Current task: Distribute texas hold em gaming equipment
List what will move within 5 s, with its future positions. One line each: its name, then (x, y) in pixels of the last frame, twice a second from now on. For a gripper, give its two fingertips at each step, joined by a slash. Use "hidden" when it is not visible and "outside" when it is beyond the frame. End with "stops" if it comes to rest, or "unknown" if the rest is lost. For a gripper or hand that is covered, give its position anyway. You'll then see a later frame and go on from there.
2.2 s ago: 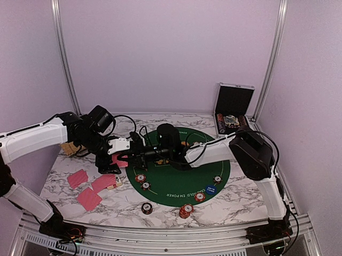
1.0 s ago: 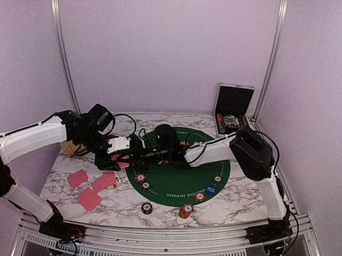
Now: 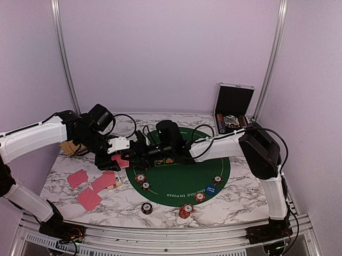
red-backed playing card: (120, 161) (122, 158) (122, 157) (122, 157) (123, 158) (122, 158) (122, 159) (123, 159) (123, 159) (128, 158) (143, 151)
robot's right gripper: (122, 157)/(127, 162) (118, 159)/(123, 165) (119, 157)/(123, 162) (123, 156)/(127, 160) (126, 156)/(130, 159) (131, 155)/(133, 157) (130, 155)/(132, 157) (129, 158)/(131, 160) (129, 159)/(129, 159) (136, 158)/(136, 158) (154, 149)/(154, 149)

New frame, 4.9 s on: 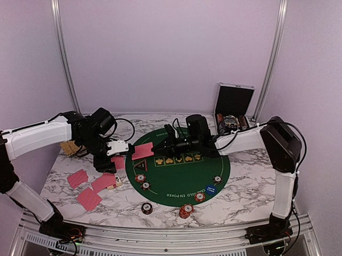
red-backed card deck: (116, 163) (114, 163) (114, 164) (115, 163) (117, 162) (118, 159) (120, 158) (121, 158) stops
red-backed playing card: (116, 162) (115, 163) (115, 163) (115, 163) (117, 161) (119, 159) (121, 158) (122, 157) (123, 157) stops
robot's left gripper: (114, 159)/(115, 172) (112, 159)/(113, 173) (112, 161)/(114, 174) (113, 160)/(114, 173) (115, 158)/(116, 171) (116, 155)/(118, 168) (117, 155)/(119, 168) stops
robot's right gripper: (152, 150)/(152, 150) (153, 144)/(153, 144) (149, 150)/(149, 150) (149, 150)/(153, 153) (148, 138)/(157, 146) (129, 155)/(135, 164) (120, 155)/(126, 165) (114, 156)/(121, 165) (116, 158)/(122, 166) (123, 156)/(127, 162) (127, 155)/(130, 158)

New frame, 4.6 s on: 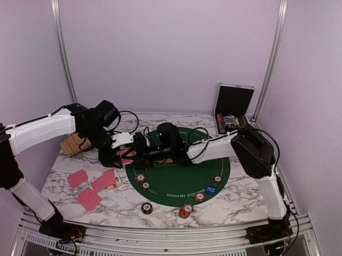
red-backed playing card: (125, 156) (125, 156) (126, 156) (133, 153) (153, 144) (191, 132) (194, 134) stops
robot's right gripper: (124, 156)/(128, 161) (128, 154)/(131, 157) (131, 154)/(131, 154) (136, 153)/(136, 153) (156, 142)/(156, 142) (199, 129)/(199, 129) (201, 132)/(201, 132) (198, 130)/(200, 133) (198, 114)/(204, 120) (157, 147)/(164, 155) (134, 156)/(140, 165)

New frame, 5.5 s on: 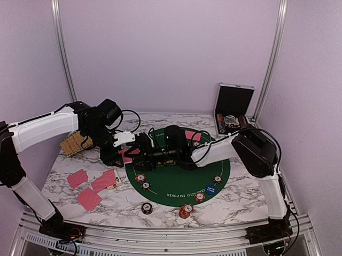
robot's right gripper: (125, 155)/(130, 164) (119, 155)/(124, 164) (118, 159)/(123, 167) (124, 158)/(128, 164) (130, 156)/(132, 160) (127, 153)/(131, 160) (117, 159)/(122, 166) (118, 158)/(122, 166) (123, 158)/(127, 164) (127, 157)/(130, 162) (124, 155)/(128, 162)

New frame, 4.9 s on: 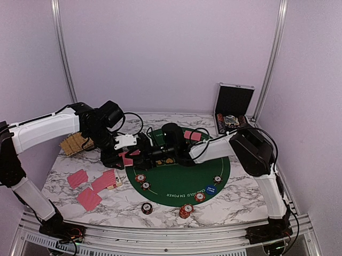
robot's right gripper: (126, 156)/(130, 163) (117, 159)/(121, 166) (120, 160)/(123, 166) (125, 159)/(128, 164) (127, 157)/(129, 161) (124, 156)/(125, 160) (122, 157)/(122, 158) (122, 159)/(123, 160) (122, 159)/(123, 160) (121, 159)/(123, 165) (118, 161)/(121, 167)

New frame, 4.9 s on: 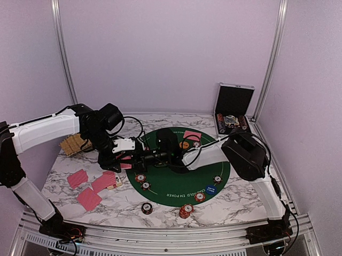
red-backed playing card: (124, 162) (124, 162) (125, 161) (125, 159) (126, 158) (127, 158) (128, 158) (129, 158) (131, 159) (132, 160) (131, 162)
robot's right gripper: (118, 161)/(120, 167) (121, 160)/(124, 166) (126, 160)/(129, 165) (118, 158)/(123, 164) (123, 158)/(128, 164) (128, 158)/(132, 162) (132, 156)/(136, 161) (135, 156)/(136, 158) (139, 157)/(139, 157) (161, 154)/(161, 154) (159, 152)/(161, 158)

